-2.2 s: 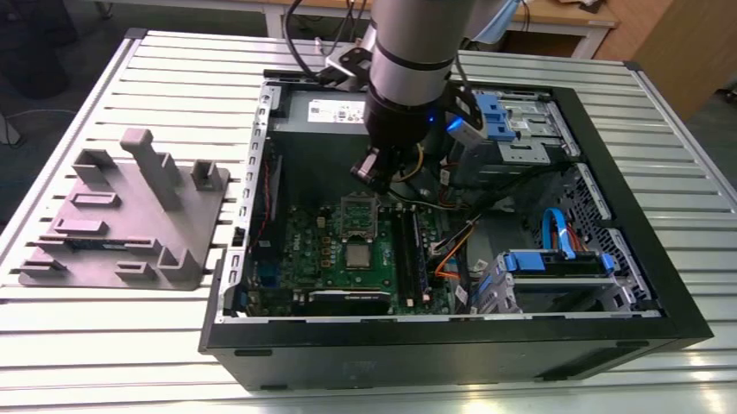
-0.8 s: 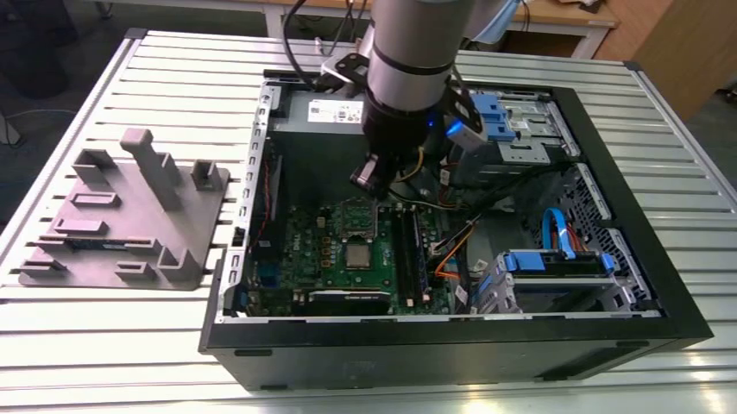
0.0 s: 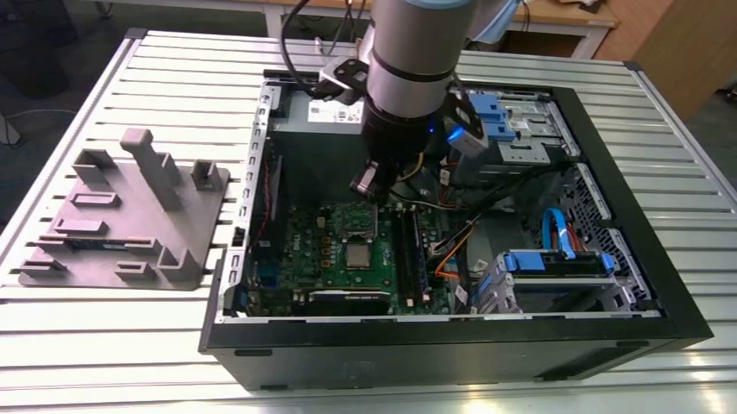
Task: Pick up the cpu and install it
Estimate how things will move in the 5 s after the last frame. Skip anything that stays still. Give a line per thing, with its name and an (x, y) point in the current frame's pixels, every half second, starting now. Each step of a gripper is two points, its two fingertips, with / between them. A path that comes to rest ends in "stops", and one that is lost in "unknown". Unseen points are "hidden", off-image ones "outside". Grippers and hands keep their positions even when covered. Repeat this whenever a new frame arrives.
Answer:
metal CPU socket retention bracket: (358, 221) (358, 229) (358, 237) (358, 245) (358, 254) stops
gripper: (381, 206)/(381, 207) (381, 211)/(381, 211) stops

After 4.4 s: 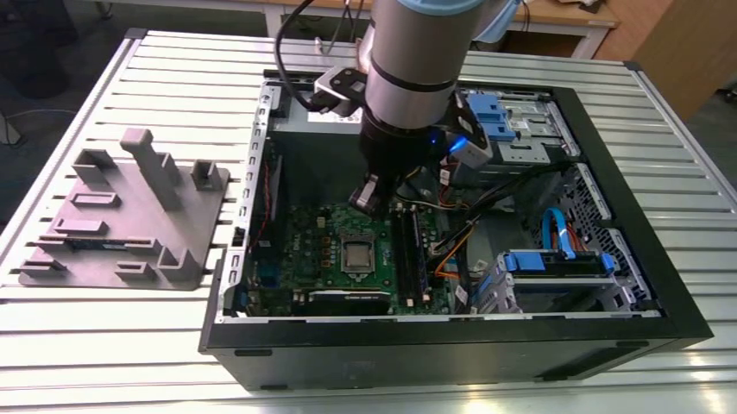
gripper: (380, 220)/(380, 220) (381, 217)/(381, 217) (381, 214)/(380, 214) (381, 212)/(381, 212) (382, 208)/(381, 208) (383, 204)/(383, 204) (386, 201)/(386, 201) stops

